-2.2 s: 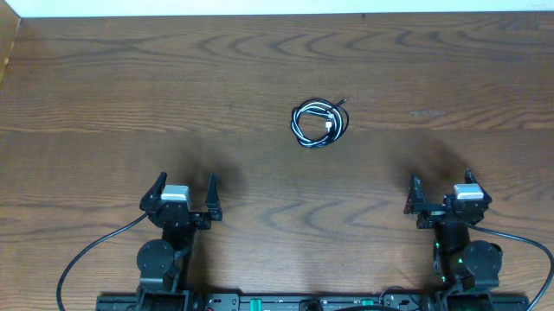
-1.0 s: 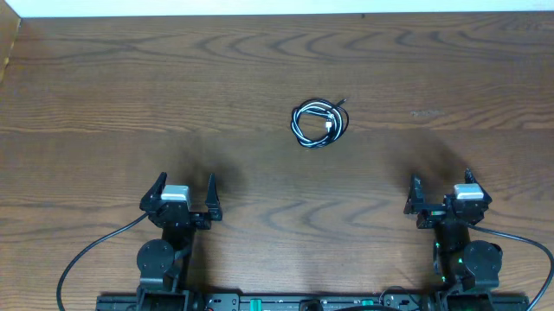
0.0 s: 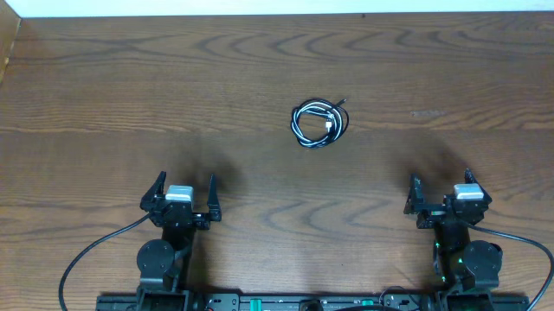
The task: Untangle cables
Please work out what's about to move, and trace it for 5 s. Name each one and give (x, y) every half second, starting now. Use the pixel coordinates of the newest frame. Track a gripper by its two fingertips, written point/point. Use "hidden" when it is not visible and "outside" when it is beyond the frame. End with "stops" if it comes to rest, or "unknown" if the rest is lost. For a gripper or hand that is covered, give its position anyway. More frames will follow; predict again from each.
robot's left gripper: (169, 174)/(215, 178) (169, 174)/(215, 178) (174, 179)/(217, 184) (173, 150)/(219, 158) (184, 116)/(229, 125) (232, 100)/(272, 111) (287, 113)/(315, 124) (287, 95)/(310, 101) (290, 104)/(308, 110) (299, 101)/(313, 107) (303, 106)/(315, 113)
robot's right gripper: (413, 174)/(463, 172) (413, 174)/(463, 172) (409, 178)/(458, 174) (414, 166)/(465, 161) (406, 135)/(457, 124) (397, 109)/(441, 99) (392, 112)/(434, 102) (392, 113)/(434, 103) (392, 114)/(433, 104) stops

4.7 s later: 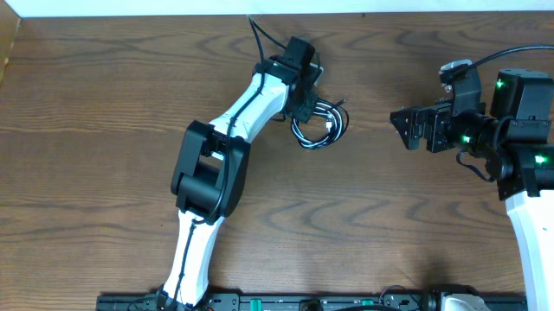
black cable: (321, 123) (327, 121) (329, 122) (322, 109) (317, 114) (311, 124) (299, 115) (299, 112) (299, 110) (310, 109) (300, 135)
white cable: (319, 124) (326, 123) (328, 124) (321, 111) (318, 117) (311, 126) (300, 117) (299, 114) (299, 112) (310, 105) (299, 136)
robot's left gripper: (298, 109)/(311, 115) (307, 107)/(318, 113) (313, 113)/(315, 114) (311, 89)/(313, 89) (305, 104)/(307, 103) (297, 118)/(298, 117) (297, 115)/(297, 113) (303, 114)/(303, 113) (301, 115)/(301, 114) (300, 125)/(300, 123) (298, 126)/(299, 124)
robot's right gripper: (392, 116)/(433, 106) (391, 118)/(433, 108) (391, 118)/(433, 108) (385, 114)/(423, 108) (346, 121)/(378, 111) (321, 126)/(349, 115) (299, 122)/(326, 119) (293, 123)/(314, 118) (298, 121)/(318, 119) (330, 97)/(348, 101) (324, 99)/(345, 104)

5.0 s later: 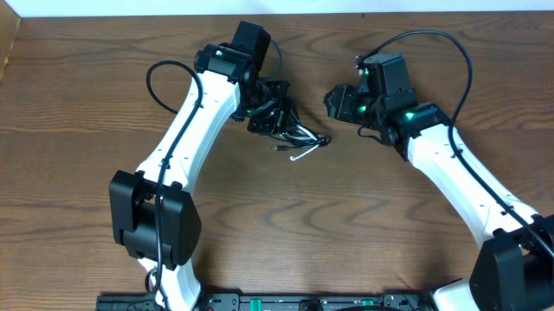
black cable: (300, 135) (283, 125) (293, 115) (306, 108) (315, 96) (324, 103) (333, 117) (333, 110) (342, 118) (350, 125) (351, 129)
white cable: (299, 136) (283, 127) (294, 117) (307, 110) (315, 100) (324, 105) (332, 116) (330, 105) (338, 114) (345, 122) (348, 127)
robot's left gripper: (298, 126)/(299, 124) (278, 112)/(279, 111) (296, 103)/(296, 101) (310, 99)/(310, 97) (318, 102)/(318, 100) (327, 107)/(327, 106) (298, 112)/(299, 110) (269, 104)/(271, 104) (285, 108)/(286, 109) (316, 132)/(317, 133) (317, 133)/(326, 135)
robot's right gripper: (324, 99)/(345, 104) (314, 113)/(335, 119) (309, 116)/(330, 122) (318, 109)/(340, 116) (324, 98)/(346, 106) (334, 100)/(348, 106) (352, 125)/(352, 125) (388, 122)/(388, 122) (375, 121)/(375, 121) (371, 128)/(371, 128) (372, 128)/(372, 128)

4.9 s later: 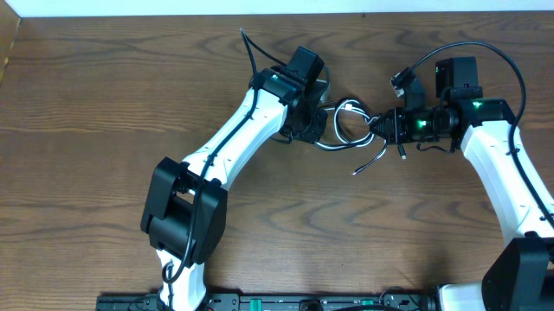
black cable: (350, 127) (357, 137) (364, 145) (369, 150) (369, 151) (370, 151) (372, 152) (372, 153) (372, 152) (369, 144) (361, 127)
white cable: (346, 125) (354, 135) (362, 143) (369, 149) (370, 150) (371, 150) (373, 151) (373, 151) (373, 150) (368, 143) (357, 124)
robot's left gripper: (313, 134)/(321, 136) (320, 131)/(338, 136) (324, 131)/(342, 133) (350, 154)/(361, 149) (360, 163)/(371, 156) (368, 149)/(378, 141) (365, 151)/(375, 142) (360, 159)/(372, 147) (368, 160)/(379, 145) (377, 158)/(378, 156) (346, 121)/(347, 120)
robot's right gripper: (371, 128)/(371, 128) (372, 129)/(372, 129) (374, 131)/(374, 131) (376, 132)/(376, 132) (376, 132)/(376, 132) (376, 133)/(376, 133) (378, 134)/(378, 134) (378, 133)/(378, 133) (378, 133)/(378, 133) (379, 134)/(379, 134) (397, 136)/(397, 136)

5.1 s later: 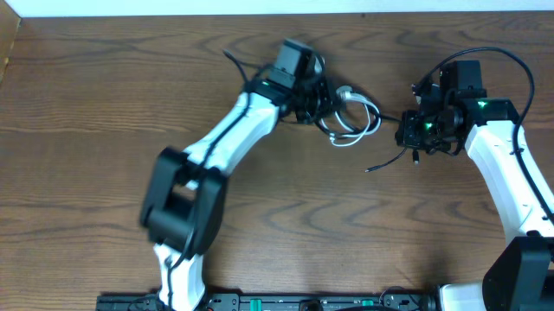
black cable: (357, 119) (354, 117) (347, 109) (322, 108) (313, 114) (335, 114) (344, 101) (337, 114) (328, 131) (325, 147) (318, 149)
white cable: (351, 116) (350, 111) (340, 102) (317, 96) (307, 98) (324, 103) (341, 98) (346, 114) (350, 133) (338, 145) (331, 146)
robot's left gripper: (346, 102)/(347, 101) (361, 88)/(362, 88) (345, 89)/(345, 89) (318, 65)/(319, 65) (324, 73)/(324, 73) (334, 79)/(335, 79) (313, 66)/(313, 66) (295, 68)/(296, 68) (264, 116)/(265, 115) (269, 116)/(283, 118) (286, 120)/(308, 124)
robot's right gripper: (398, 136)/(398, 136) (387, 128)/(387, 128) (381, 130)/(383, 131) (381, 134)/(398, 135) (354, 94)/(368, 89) (330, 105)/(345, 107) (361, 121)/(377, 127) (390, 135)/(409, 141) (413, 143)/(432, 148) (385, 137)/(403, 139) (377, 124)/(397, 129)

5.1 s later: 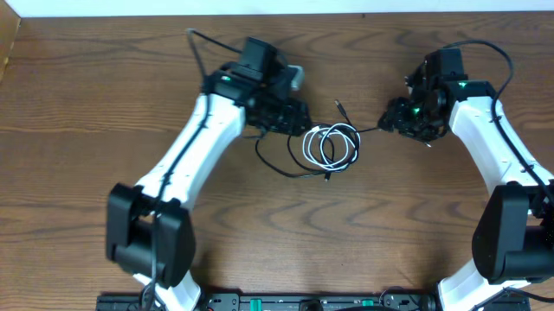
black cable: (317, 149) (324, 149) (326, 151) (316, 158) (313, 159) (319, 150) (316, 140) (308, 147) (306, 145) (306, 154) (315, 161)
white cable: (330, 146) (337, 146) (339, 148) (326, 143) (321, 136) (329, 123) (320, 119) (306, 125) (309, 124) (309, 132) (322, 141)
robot's left gripper: (294, 122)/(315, 126) (320, 133)/(338, 139) (332, 146)/(333, 147) (337, 107)/(338, 107) (331, 98)/(333, 98) (323, 92)/(324, 92) (317, 93)/(319, 93) (313, 90)/(315, 90) (316, 84)/(317, 84) (316, 85)/(317, 85) (281, 77)/(282, 77)
robot's right gripper: (381, 124)/(401, 130) (390, 128)/(412, 135) (391, 128)/(412, 135) (390, 128)/(411, 134) (368, 118)/(391, 117) (388, 96)/(423, 109) (375, 63)/(394, 53) (397, 83)/(420, 97) (334, 110)/(356, 117) (314, 124)/(327, 129) (345, 141)/(345, 141)

